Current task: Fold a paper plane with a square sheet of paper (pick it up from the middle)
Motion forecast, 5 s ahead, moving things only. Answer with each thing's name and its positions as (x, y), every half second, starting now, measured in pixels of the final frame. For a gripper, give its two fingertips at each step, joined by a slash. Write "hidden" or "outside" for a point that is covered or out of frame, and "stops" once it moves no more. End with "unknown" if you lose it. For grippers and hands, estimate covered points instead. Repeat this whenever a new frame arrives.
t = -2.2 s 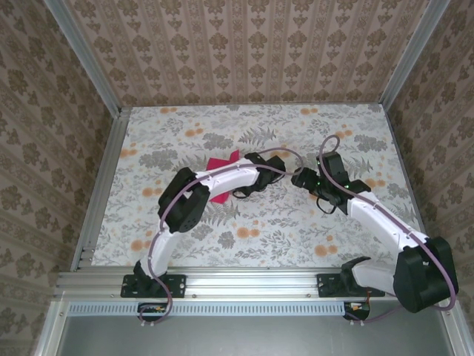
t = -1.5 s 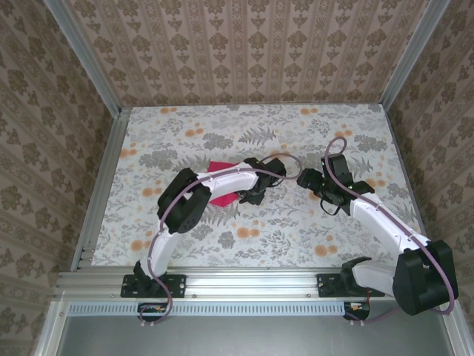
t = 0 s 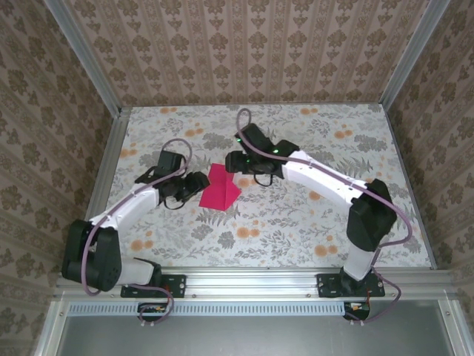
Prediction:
pink sheet of paper: (221, 188) (220, 188) (220, 188) (222, 189) (233, 192) (242, 194) (244, 194) (246, 193) (249, 192) (249, 190) (245, 191)
robot's left gripper: (196, 192)/(207, 184) (180, 205)/(193, 191) (180, 207)/(195, 192) (182, 208)/(199, 191) (201, 207)/(220, 195) (217, 216)/(236, 205) (220, 221)/(238, 209) (229, 212)/(245, 202) (239, 199)/(246, 195) (243, 192)/(244, 191) (231, 193)/(237, 195)
robot's right gripper: (230, 165)/(246, 165) (219, 188)/(234, 187) (226, 187)/(235, 187) (239, 189)/(241, 189) (249, 193)/(251, 193) (258, 197)/(263, 200) (260, 198)/(265, 201) (261, 200)/(266, 203) (260, 199)/(266, 202) (276, 185)/(287, 192) (283, 185)/(296, 192)

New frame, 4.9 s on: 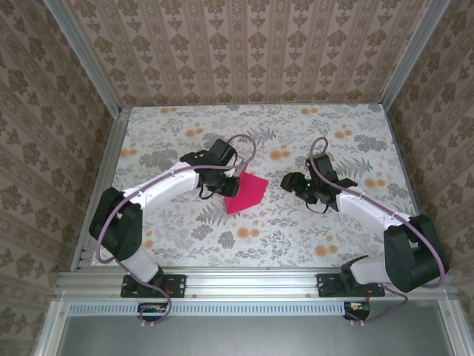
pink sheet of paper: (244, 191) (246, 191) (247, 195) (248, 197) stops
robot's left gripper: (232, 190)/(235, 191) (233, 199)/(245, 204) (225, 193)/(238, 193) (233, 204)/(235, 203) (232, 212)/(234, 211) (232, 215)/(234, 214) (233, 213)/(235, 212) (231, 217)/(233, 217) stops
robot's right gripper: (283, 184)/(295, 192) (283, 179)/(296, 186) (277, 178)/(290, 184) (240, 194)/(245, 194) (235, 202)/(238, 203) (237, 205)/(240, 206) (239, 205)/(241, 206) (239, 204)/(241, 205) (237, 204)/(239, 205) (247, 200)/(249, 200) (257, 190)/(265, 194)

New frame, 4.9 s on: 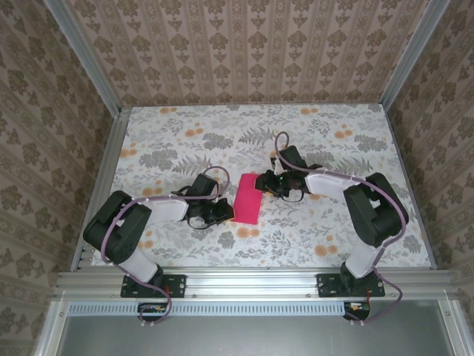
robot's left gripper: (232, 218)/(233, 217) (233, 203)/(235, 202) (233, 206)/(235, 205) (236, 200)/(238, 198) (241, 192)/(244, 191) (241, 197)/(243, 196) stops
robot's right gripper: (256, 188)/(263, 191) (257, 210)/(266, 214) (251, 217)/(258, 221) (255, 224)/(256, 225) (260, 228)/(261, 228) (257, 220)/(258, 220) (250, 211)/(250, 211) (247, 209)/(247, 209) stops

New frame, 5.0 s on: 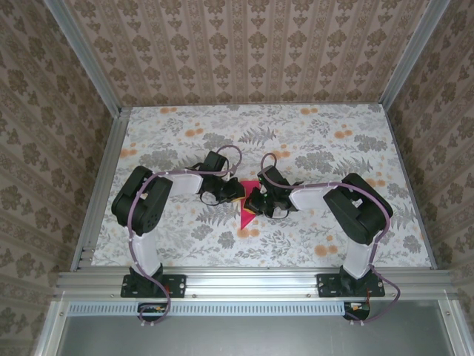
robot's left gripper: (242, 198)/(244, 197) (242, 197)/(244, 196) (220, 192)/(224, 189) (231, 205)/(233, 204) (246, 216)/(247, 215) (245, 221)/(246, 220) (242, 223)/(243, 222) (244, 218)/(245, 218) (243, 222)/(244, 221) stops

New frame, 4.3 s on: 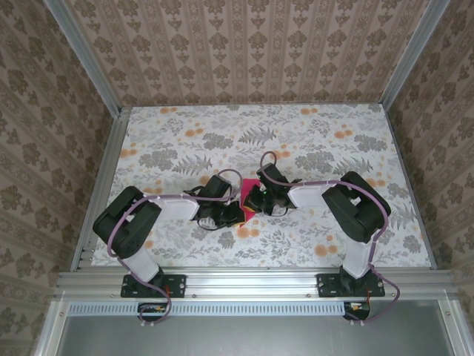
robot's right gripper: (245, 206)/(246, 206) (251, 201)/(252, 201) (252, 215)/(252, 215) (250, 215)/(250, 215) (245, 211)/(246, 211) (247, 214)/(248, 214) (249, 214)/(249, 214) (253, 210)/(253, 211) (263, 201)/(263, 201) (272, 190)/(273, 190) (256, 204)/(256, 204)

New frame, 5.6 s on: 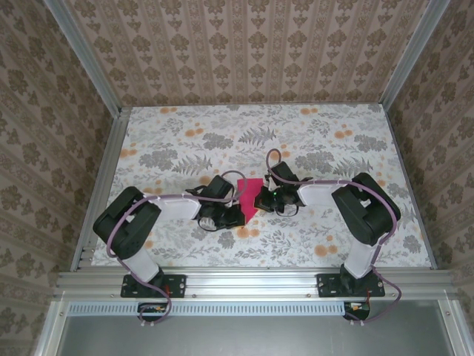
robot's left gripper: (243, 225)/(243, 225) (241, 229)/(242, 229) (245, 217)/(247, 216) (244, 223)/(245, 223) (240, 230)/(241, 229) (241, 205)/(245, 204) (241, 205)/(244, 204) (237, 205)/(240, 204) (235, 204)/(240, 203) (244, 202)/(251, 201) (244, 200)/(246, 200)
robot's right gripper: (255, 206)/(256, 206) (255, 206)/(256, 207) (255, 206)/(256, 206) (255, 206)/(256, 206) (255, 206)/(255, 206) (252, 192)/(260, 196) (268, 191)/(277, 197) (264, 199)/(271, 203) stops

